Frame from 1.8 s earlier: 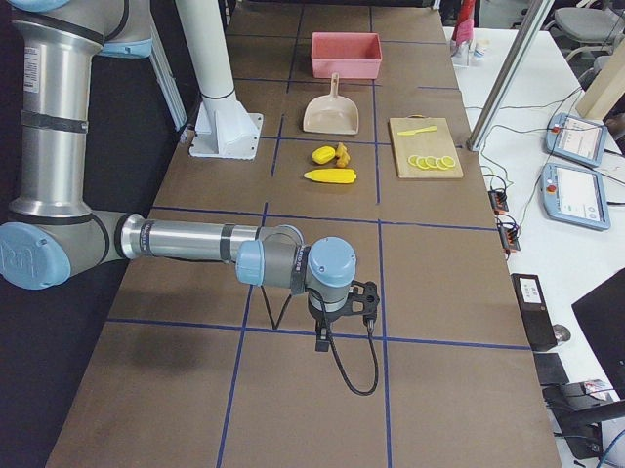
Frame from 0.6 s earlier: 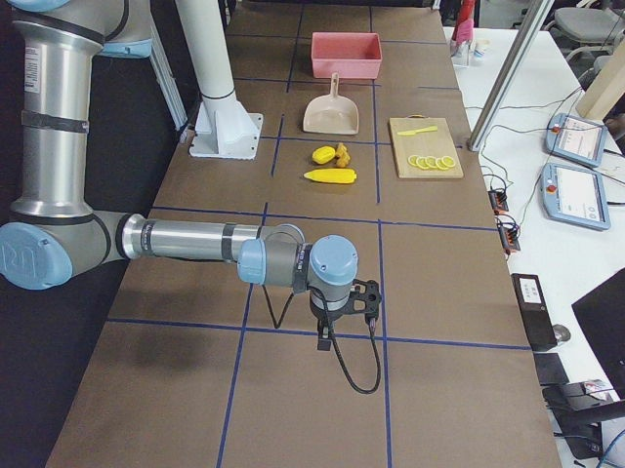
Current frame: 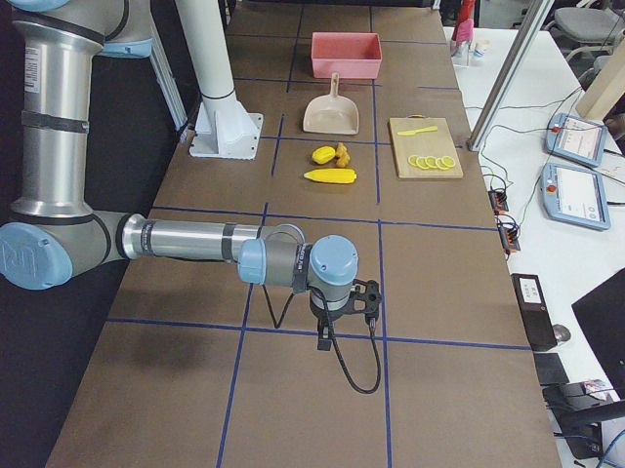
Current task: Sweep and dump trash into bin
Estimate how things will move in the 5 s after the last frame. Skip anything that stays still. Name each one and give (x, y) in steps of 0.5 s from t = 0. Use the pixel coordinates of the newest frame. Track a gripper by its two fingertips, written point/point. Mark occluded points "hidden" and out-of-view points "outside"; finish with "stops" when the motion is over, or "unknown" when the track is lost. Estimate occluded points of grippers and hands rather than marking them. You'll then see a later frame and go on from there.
robot's left gripper: outside outside outside/(358, 2) (365, 10)/(355, 17) (364, 26)/(350, 32) (357, 41)/(341, 45) (352, 56)/(334, 58) (349, 68)/(329, 69) (349, 78)/(330, 79) (346, 86)/(326, 86) (343, 91)/(324, 90)
robot's right gripper: (326, 306)/(324, 342) (327, 305)/(325, 340) (329, 304)/(327, 339) (329, 303)/(327, 338) (331, 300)/(329, 335) (335, 295)/(334, 330) (339, 289)/(338, 323) (340, 286)/(339, 320) (340, 285)/(338, 319) (340, 283)/(339, 317) (340, 281)/(340, 314)

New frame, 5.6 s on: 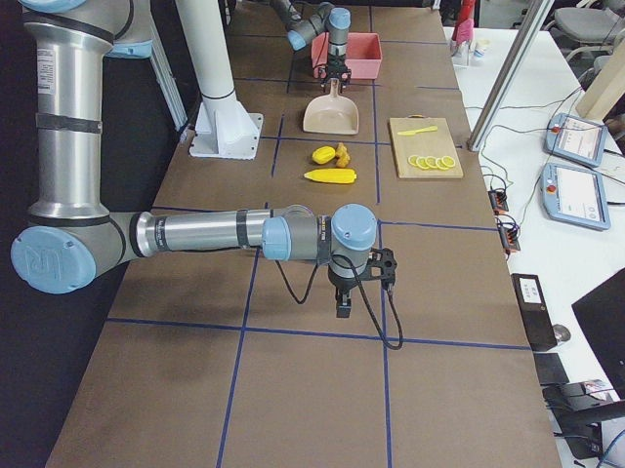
robot's left gripper: (342, 93)/(325, 93) (338, 95)/(328, 94) (336, 94)/(330, 93) (337, 92)/(330, 92) (336, 89)/(330, 89) (337, 88)/(330, 88) (338, 88)/(331, 88) (338, 88)/(331, 88) (338, 88)/(332, 88) (340, 88)/(333, 88) (347, 85)/(340, 86)
robot's right gripper: (341, 278)/(341, 311) (344, 275)/(344, 308) (357, 256)/(357, 288) (354, 242)/(355, 272) (340, 234)/(336, 260) (317, 231)/(310, 256) (300, 232)/(295, 254) (292, 237)/(287, 259) (289, 246)/(285, 260) (286, 249)/(284, 256) (289, 234)/(288, 240)

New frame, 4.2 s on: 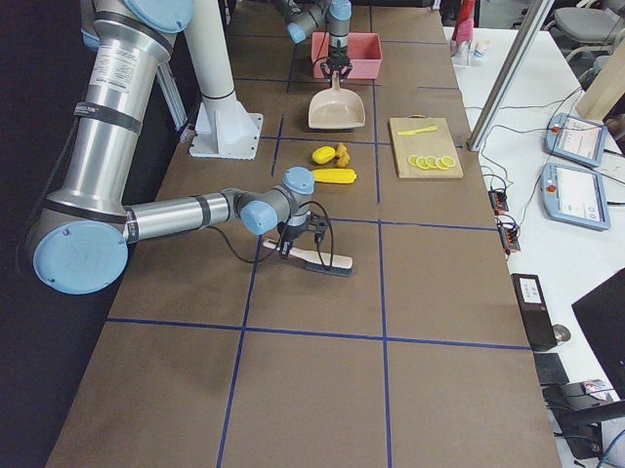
beige hand brush with black bristles: (312, 257) (314, 247) (316, 236) (320, 224) (324, 212) (324, 200) (322, 187) (319, 181) (317, 178) stops
beige dustpan: (337, 104) (338, 106) (340, 108) (338, 111) (332, 114) stops
robot's right gripper: (287, 251)/(285, 259) (287, 243)/(285, 249) (290, 228)/(289, 235) (293, 220)/(292, 226) (297, 211)/(296, 217) (296, 194)/(295, 200) (296, 183)/(296, 188) (295, 178)/(295, 183) stops

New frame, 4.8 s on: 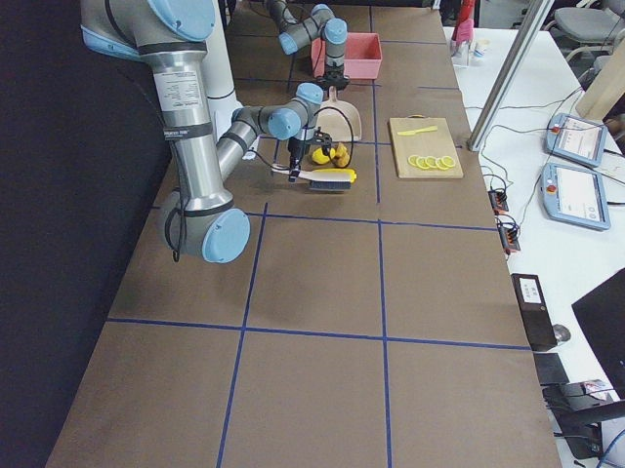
beige hand brush with black bristles: (315, 177) (316, 173) (316, 168) (317, 159) (317, 145) (318, 137) (319, 132) (321, 127) (323, 125) (327, 124) (330, 123)
yellow corn cob: (331, 175) (330, 170) (330, 165) (328, 157) (327, 147) (327, 142) (327, 137) (328, 134) stops
yellow oval toy potato: (323, 154) (323, 153) (322, 152) (321, 146) (319, 134) (318, 128) (318, 123) stops
tan ginger root: (342, 155) (341, 151) (339, 147) (339, 140) (339, 129) (339, 124) (339, 120) (339, 116) stops
robot's right gripper: (292, 177)/(292, 181) (294, 176)/(294, 180) (294, 168)/(295, 173) (294, 157)/(294, 162) (294, 146)/(294, 150) (296, 137)/(297, 141) (298, 130)/(298, 134) (298, 129)/(299, 133) (299, 126)/(299, 130) (303, 125)/(303, 129) (307, 124)/(307, 129)

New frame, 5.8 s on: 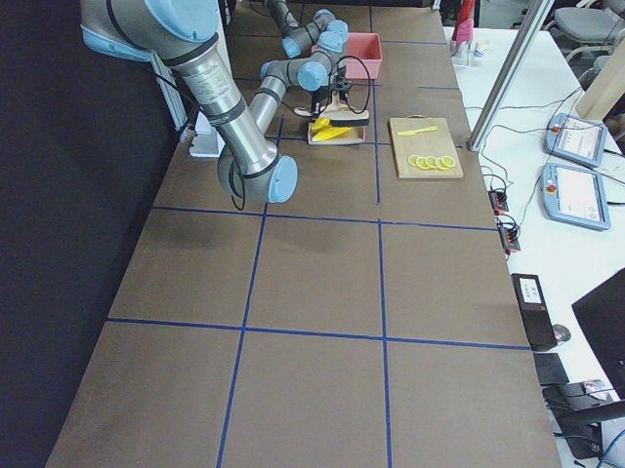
beige hand brush with black bristles: (335, 116) (340, 119) (345, 123) (348, 128) (340, 142) (331, 156) (329, 165) (329, 171) (330, 177) (331, 181) (333, 186)
beige dustpan: (336, 122) (336, 119) (337, 117) (338, 112) (347, 98) (355, 83) (356, 61) (354, 35) (353, 12) (353, 9) (353, 5)
yellow corn cob: (332, 133) (332, 130) (333, 128) (335, 123) (344, 106) (352, 89) (354, 67) (352, 42) (350, 19) (350, 16) (350, 12)
yellow oval toy potato: (320, 124) (321, 121) (321, 118) (323, 112) (330, 99) (337, 85) (338, 63) (337, 38) (336, 15) (337, 11) (338, 7)
tan ginger root: (342, 115) (342, 113) (343, 112) (345, 107) (352, 91) (360, 76) (361, 54) (359, 29) (357, 7) hidden hidden
robot's left gripper: (339, 102)/(333, 102) (337, 104)/(330, 104) (335, 104)/(328, 104) (340, 98)/(334, 98) (350, 82)/(343, 82) (352, 60)/(345, 60) (347, 32)/(340, 32) (347, 12)/(340, 12) outside/(343, 0) outside outside
robot's right gripper: (311, 119)/(311, 123) (317, 117)/(317, 122) (323, 118)/(322, 123) (322, 127)/(322, 133) (309, 141)/(309, 147) (298, 169)/(299, 174) (298, 176)/(299, 182) (300, 182)/(301, 187) (301, 182)/(302, 188) (302, 184)/(303, 189) (302, 188)/(303, 193)

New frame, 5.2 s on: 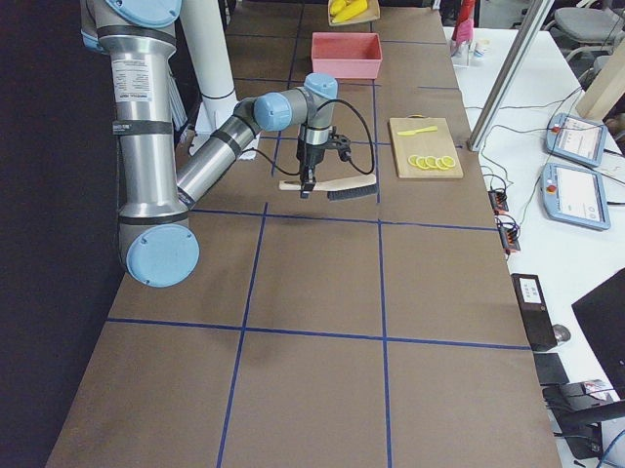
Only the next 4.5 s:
beige hand brush with black bristles: (333, 187) (327, 195) (323, 202) (322, 207) (321, 213) (321, 220) (321, 238) (322, 256) (321, 260) (319, 262)
yellow oval toy potato: (338, 6) (340, 6) (339, 12) (333, 28) (326, 45) (322, 58) stops
robot's right gripper: (303, 192)/(304, 197) (298, 200)/(299, 206) (291, 207)/(292, 213) (292, 215)/(293, 221) (292, 216)/(292, 222) (291, 221)/(291, 228) (295, 246)/(295, 253) (294, 253)/(294, 260) (292, 255)/(292, 262) (291, 259)/(290, 266)

